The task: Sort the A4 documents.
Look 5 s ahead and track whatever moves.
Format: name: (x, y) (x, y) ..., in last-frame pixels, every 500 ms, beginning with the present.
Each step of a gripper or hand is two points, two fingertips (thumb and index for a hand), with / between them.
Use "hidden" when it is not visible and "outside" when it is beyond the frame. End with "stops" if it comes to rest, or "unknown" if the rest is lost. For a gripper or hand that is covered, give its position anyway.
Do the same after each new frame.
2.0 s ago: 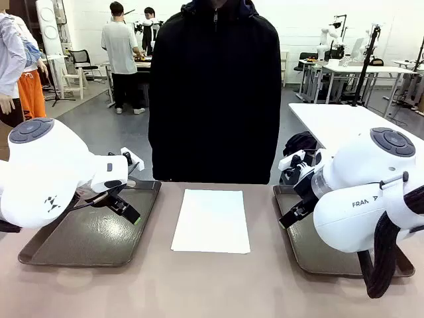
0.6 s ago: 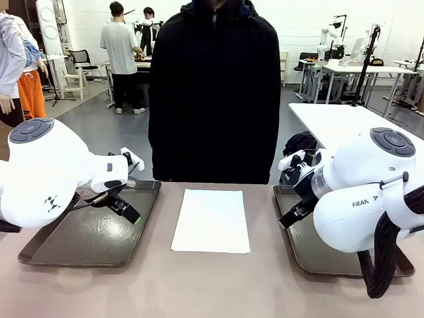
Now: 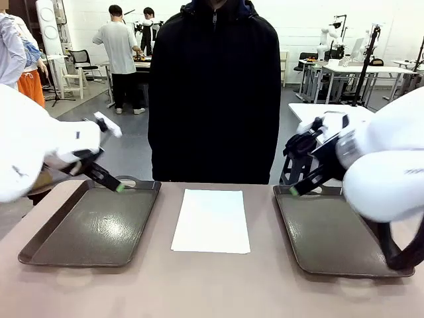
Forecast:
white A4 sheet: (212, 221) (212, 221) (212, 221) (212, 221) (212, 221) (212, 221) (211, 209) (210, 198) (210, 188) (211, 183) (211, 178)
hand on the left: outside outside outside outside (172, 164)/(168, 167) (189, 191)/(183, 197) (188, 181)/(183, 185) (187, 170)/(183, 174) (186, 160)/(183, 164) (185, 157)/(182, 161) (184, 154)/(182, 158)
hand on the right: outside outside outside outside (252, 162)/(256, 166) (243, 191)/(246, 201) (243, 181)/(247, 189) (244, 171)/(247, 177) (244, 162)/(247, 166) (244, 158)/(247, 162) (243, 155)/(246, 158)
robot's left gripper: (122, 190)/(101, 175) (81, 170)/(65, 158) (62, 171)/(48, 158) stops
robot's right gripper: (315, 177)/(293, 191) (356, 166)/(340, 178) (369, 155)/(356, 166) (370, 153)/(356, 164) stops

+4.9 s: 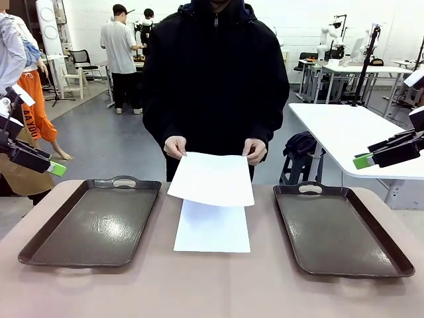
white A4 sheet: (212, 179) (209, 173) (208, 168) (209, 165) (201, 164) (197, 165) (195, 168) (195, 168) (196, 168) (197, 168) (200, 166)
hand on the left: (185, 155)/(182, 158) (183, 151)/(180, 155) (182, 148)/(179, 152) (181, 147)/(178, 151) (175, 147)/(172, 151) (174, 148)/(170, 152) (177, 148)/(173, 151) (178, 147)/(174, 151) stops
hand on the right: (244, 155)/(247, 158) (239, 153)/(243, 157) (236, 152)/(241, 155) (241, 151)/(243, 154) (266, 152)/(264, 159) (306, 164)/(325, 178) (308, 171)/(326, 185) (307, 174)/(325, 188) (304, 174)/(321, 188) stops
robot's right gripper: (370, 152)/(356, 163) (370, 152)/(356, 163) (370, 152)/(356, 163) (370, 152)/(356, 163) (370, 152)/(356, 163) (370, 152)/(356, 163) (370, 152)/(356, 163) (349, 157)/(333, 160) (301, 164)/(285, 150) (270, 177)/(258, 157) (238, 188)/(230, 166)

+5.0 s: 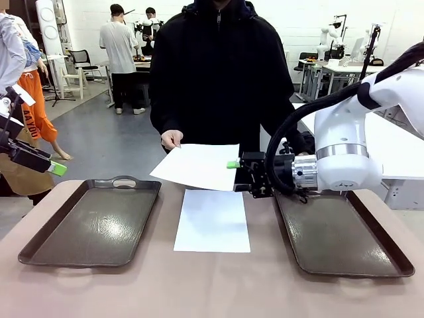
white A4 sheet: (200, 166) (202, 165) (202, 165) (202, 165) (203, 164) (203, 164) (204, 169) (212, 179) (216, 182) (223, 174) (269, 176)
hand on the left: (180, 146)/(176, 150) (181, 146)/(177, 150) (182, 146)/(178, 150) (183, 146)/(179, 150) (183, 146)/(179, 150) (184, 146)/(180, 150) (183, 150)/(181, 154) (186, 164)/(185, 168) (180, 180)/(176, 182) (178, 180)/(174, 182) outside
robot's right gripper: (238, 188)/(230, 166) (238, 178)/(232, 155) (230, 172)/(226, 149) (224, 169)/(221, 154) (223, 164)/(223, 160) (224, 162)/(224, 162) (222, 166)/(222, 165) (223, 165)/(223, 165) (223, 165)/(223, 165) (229, 160)/(229, 160) (282, 154)/(282, 153)

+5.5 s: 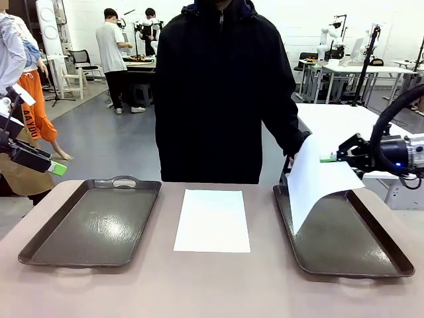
white A4 sheet: (315, 178) (323, 188) (324, 196) (322, 205) (324, 218) (327, 219) (331, 226) (337, 230) (333, 227) (327, 227) (329, 233)
hand on the left: outside (174, 180)/(169, 182) (176, 180)/(172, 182) (181, 179)/(178, 182) (183, 179)/(180, 182) (180, 179)/(177, 182) (180, 179)/(177, 182) stops
hand on the right: (298, 168)/(315, 182) (295, 167)/(313, 182) (293, 167)/(312, 182) (295, 169)/(315, 182) (296, 171)/(317, 182) (295, 171)/(315, 181) (295, 170)/(315, 181) (294, 169)/(315, 181) (290, 170)/(309, 181) stops
robot's right gripper: (321, 161)/(321, 161) (335, 171)/(335, 171) (331, 181)/(331, 181) (330, 189)/(330, 189) (332, 202)/(332, 202) (337, 204)/(337, 203) (340, 211)/(340, 211) (348, 218)/(348, 218) (344, 216)/(343, 216) (346, 219)/(337, 213) (367, 221)/(347, 212)

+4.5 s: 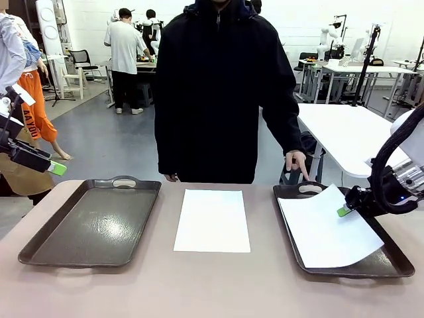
hand on the right: (289, 170)/(308, 181) (288, 171)/(307, 182) (290, 170)/(309, 182) (264, 175)/(275, 182) (255, 178)/(261, 182) stops
robot's right gripper: (346, 219)/(337, 213) (367, 221)/(347, 212) (376, 219)/(352, 210) (376, 219)/(352, 210) (376, 219)/(352, 210) (376, 219)/(352, 210) (387, 180)/(367, 179) (382, 169)/(378, 169) (386, 155)/(382, 161) (385, 159)/(379, 166) (385, 160)/(379, 167)

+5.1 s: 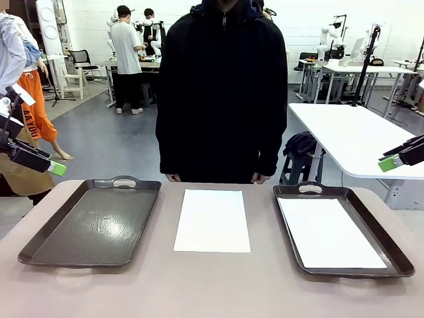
white A4 sheet: (213, 221) (213, 221) (213, 221) (213, 222) (215, 221) (218, 207) (220, 180) (219, 168) (218, 165) (217, 163) (216, 162)
hand on the left: (179, 180)/(175, 182) (183, 177)/(181, 182) (189, 188)/(183, 194) (191, 189)/(186, 194) (190, 188)/(186, 191) (190, 178)/(187, 182) (197, 163)/(193, 167) (201, 156)/(196, 159) (199, 153)/(193, 156) stops
hand on the right: (252, 181)/(258, 184) (245, 174)/(249, 179) (239, 187)/(244, 195) (240, 186)/(244, 195) (240, 185)/(245, 195) (241, 175)/(246, 185) (242, 160)/(249, 168) (245, 157)/(251, 162) (241, 155)/(248, 159) stops

